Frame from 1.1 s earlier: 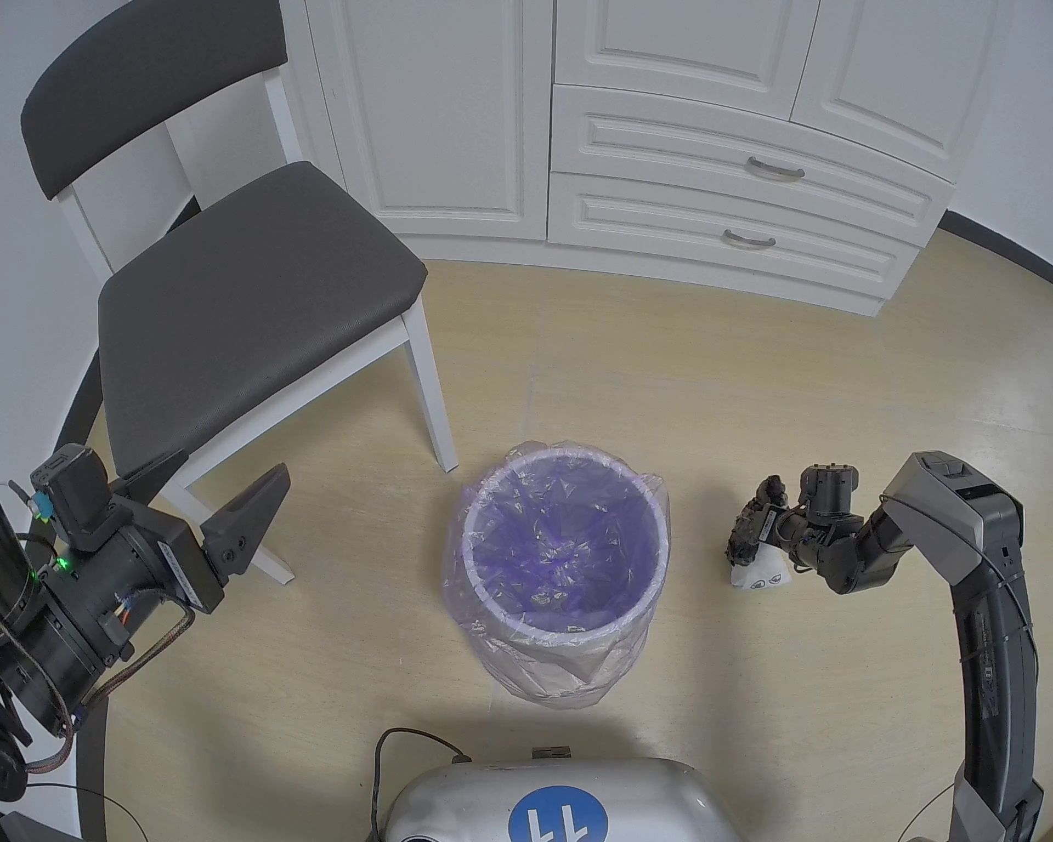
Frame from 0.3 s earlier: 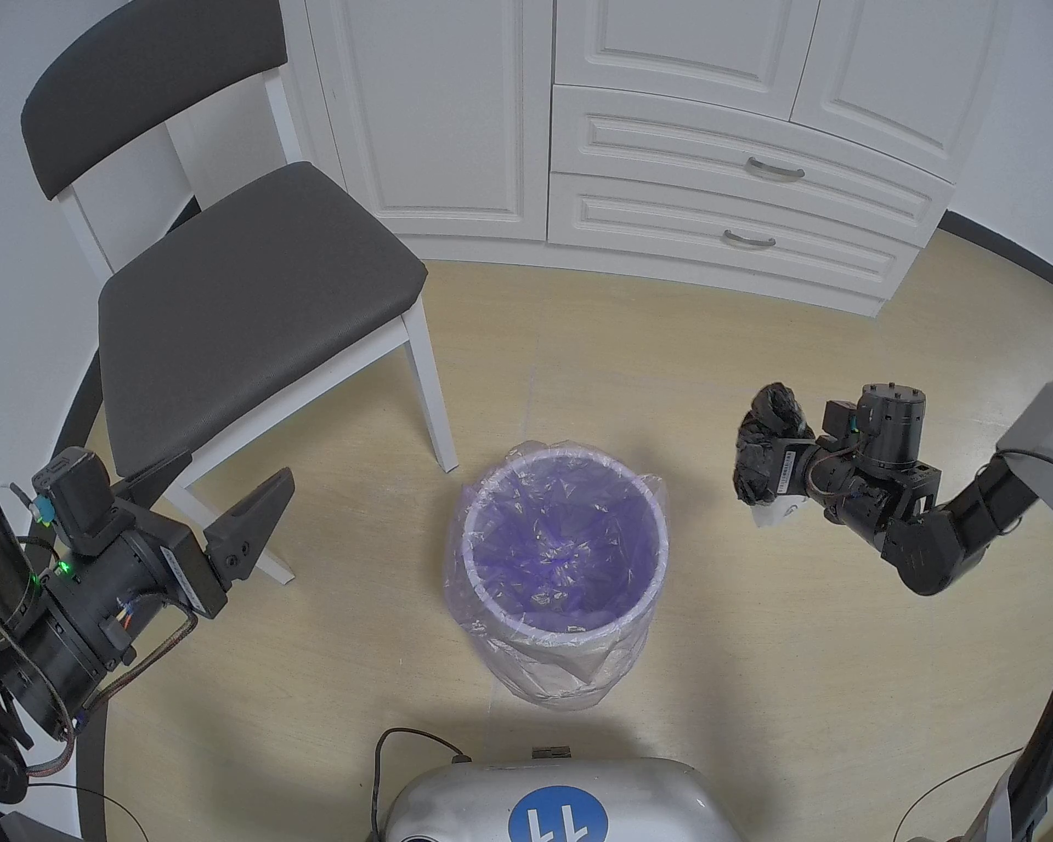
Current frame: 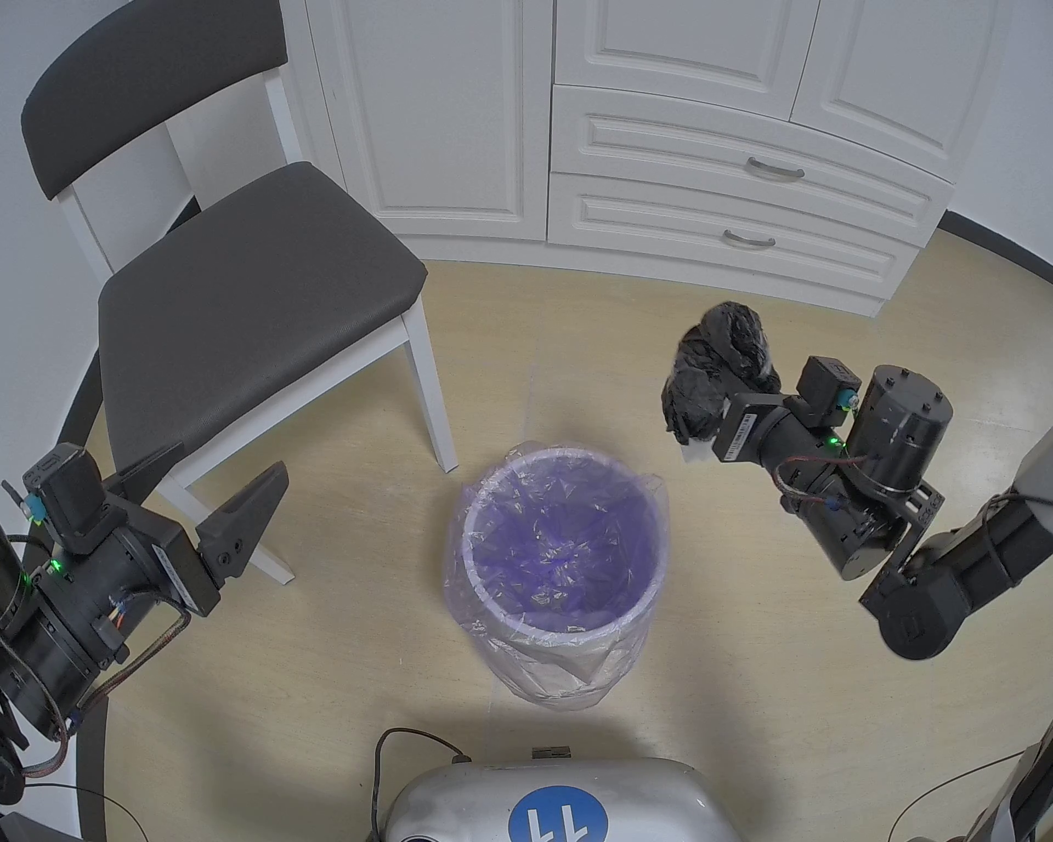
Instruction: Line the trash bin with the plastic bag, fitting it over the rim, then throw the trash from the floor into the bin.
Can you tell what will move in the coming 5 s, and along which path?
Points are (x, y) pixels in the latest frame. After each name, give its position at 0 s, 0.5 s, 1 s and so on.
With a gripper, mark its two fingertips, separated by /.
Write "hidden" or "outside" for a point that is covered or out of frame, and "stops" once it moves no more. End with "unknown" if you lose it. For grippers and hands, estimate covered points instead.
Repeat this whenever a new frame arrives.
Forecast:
crumpled black plastic bag: (719, 375) (566, 480) (563, 534) (558, 582) (559, 553) (566, 536) (569, 554) (536, 569) stops
white wrapper: (712, 429) (559, 528) hidden hidden hidden hidden hidden (587, 582) stops
robot's left gripper: (181, 448)/(279, 469) (137, 418)/(236, 449) (105, 400)/(198, 424) (103, 401)/(196, 423) (106, 404)/(199, 427) (108, 408)/(202, 432) (108, 407)/(202, 431) (109, 409)/(203, 433) (161, 455)/(259, 486) (204, 498)/(302, 531) (200, 521)/(296, 546)
robot's right gripper: (724, 372)/(729, 373) (574, 477)/(580, 477) (561, 545)/(566, 545) (567, 578)/(571, 578) (568, 549)/(572, 549) (572, 534)/(577, 534) (563, 549)/(605, 545) (546, 546)/(622, 539) (593, 521)/(674, 503) (680, 537)/(760, 515) (779, 529)/(857, 520)

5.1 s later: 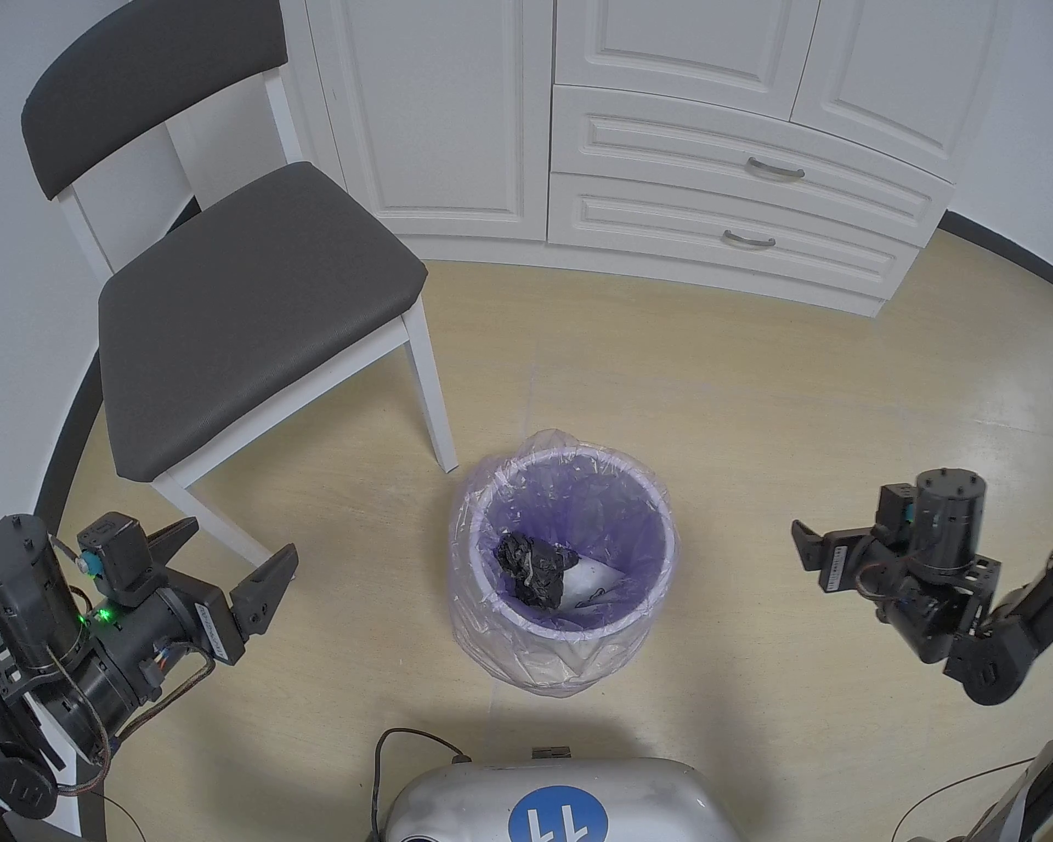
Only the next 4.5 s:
robot's left gripper: (195, 525)/(290, 550) (121, 496)/(207, 505) outside/(48, 415) outside outside outside/(13, 681) (32, 701)/(100, 726) (42, 706)/(114, 738) stops
robot's right gripper: (801, 525)/(879, 517) (945, 456)/(1011, 463) outside outside outside outside (1045, 652)/outside (1003, 693)/outside (982, 715)/(1038, 678) (982, 715)/(1038, 677)

